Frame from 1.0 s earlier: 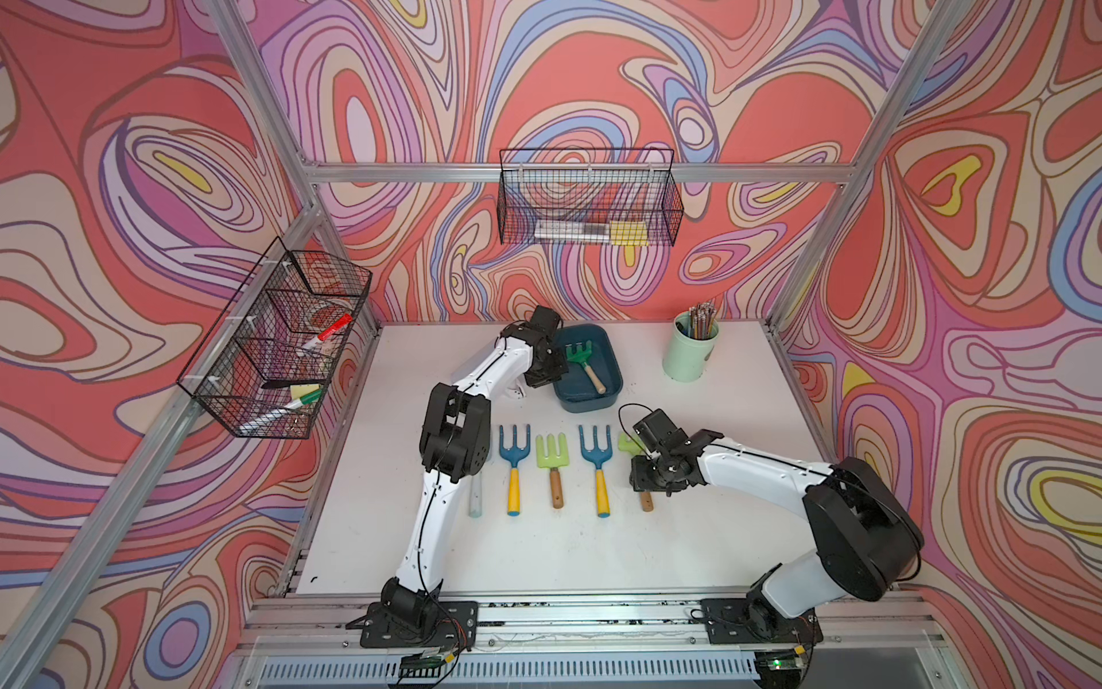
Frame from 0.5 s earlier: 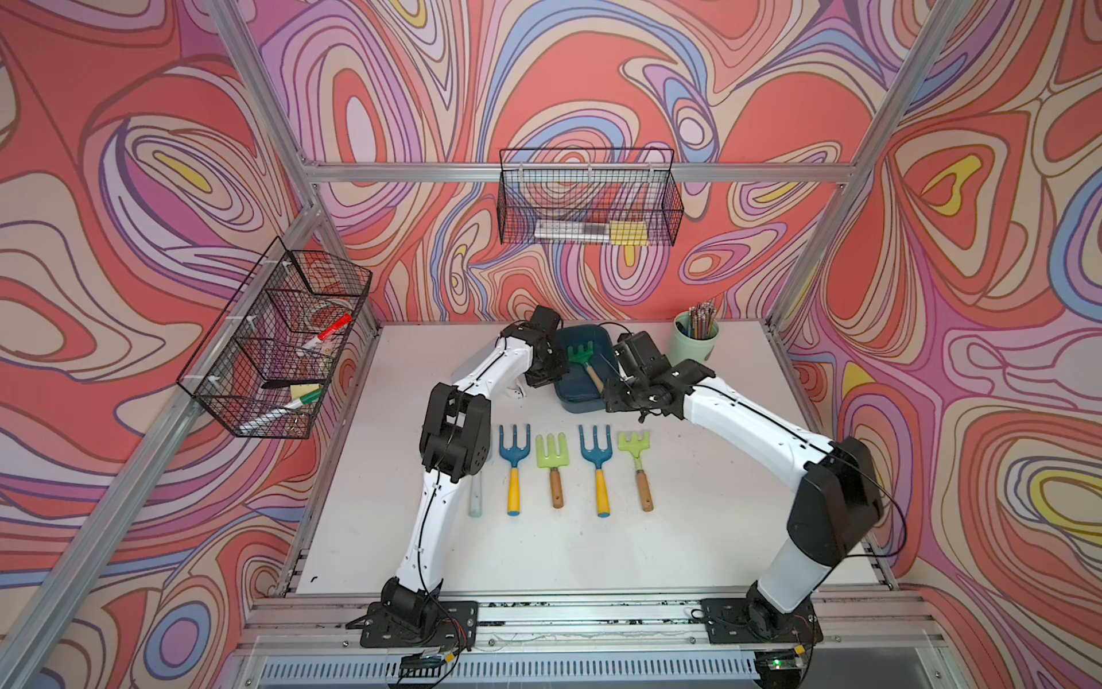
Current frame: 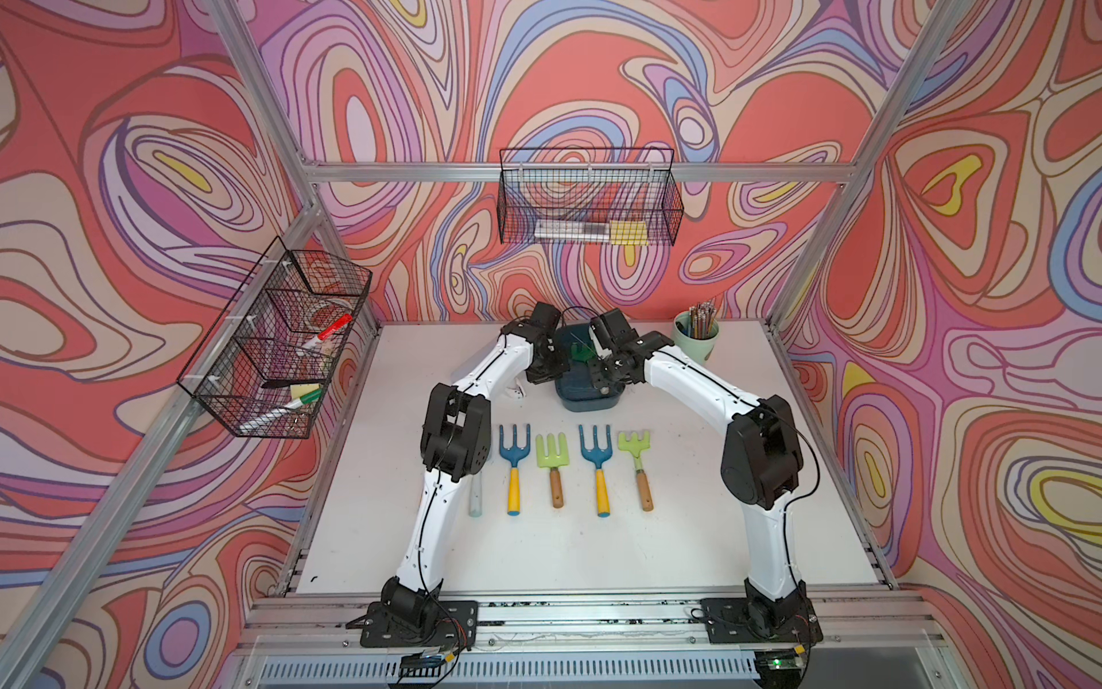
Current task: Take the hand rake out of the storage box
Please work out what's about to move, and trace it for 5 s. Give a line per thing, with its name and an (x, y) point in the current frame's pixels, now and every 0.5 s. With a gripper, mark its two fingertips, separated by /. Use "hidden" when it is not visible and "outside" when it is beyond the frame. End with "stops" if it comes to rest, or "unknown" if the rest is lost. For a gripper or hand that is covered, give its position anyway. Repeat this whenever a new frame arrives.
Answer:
dark green hand rake with wooden handle: (589, 367) (589, 370) (589, 374) (589, 376) (598, 346) (656, 388) (684, 460) (678, 469) stops
robot's left gripper: (558, 376)/(561, 376) (560, 379)/(562, 378) (561, 383)/(564, 383) (560, 384)/(563, 383) (558, 380)/(561, 380) (556, 379)/(559, 379) (553, 378)/(556, 377) (552, 381)/(555, 380) (548, 380)/(559, 376) (540, 354)/(552, 350) (539, 351)/(551, 347)
robot's right gripper: (591, 378)/(611, 372) (591, 385)/(610, 379) (588, 388)/(605, 384) (590, 389)/(598, 387) (595, 359)/(602, 358) (652, 402)/(662, 402) (684, 475)/(694, 476) (676, 484)/(686, 485) stops

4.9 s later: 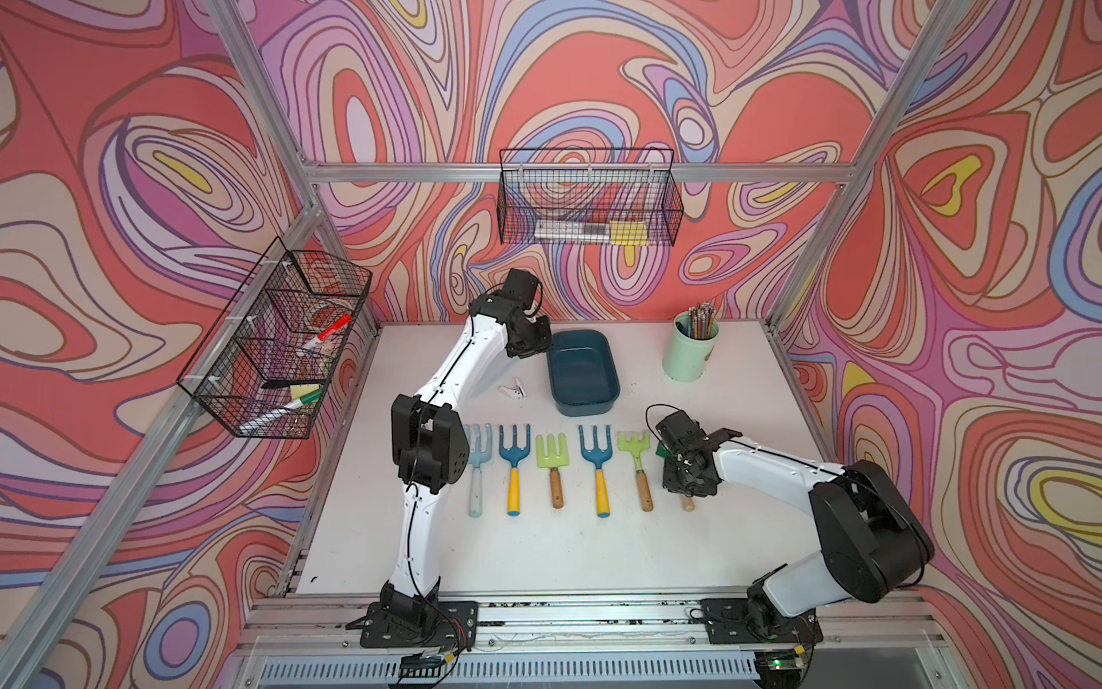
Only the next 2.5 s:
robot's left gripper: (539, 350)/(551, 346) (534, 357)/(549, 353) (485, 383)/(529, 382) (427, 420)/(471, 421) (422, 430)/(463, 429) (430, 418)/(471, 419)
robot's right gripper: (674, 484)/(690, 486) (663, 461)/(692, 466) (666, 385)/(711, 387) (703, 393)/(745, 401) (705, 406)/(746, 414) (700, 395)/(741, 400)

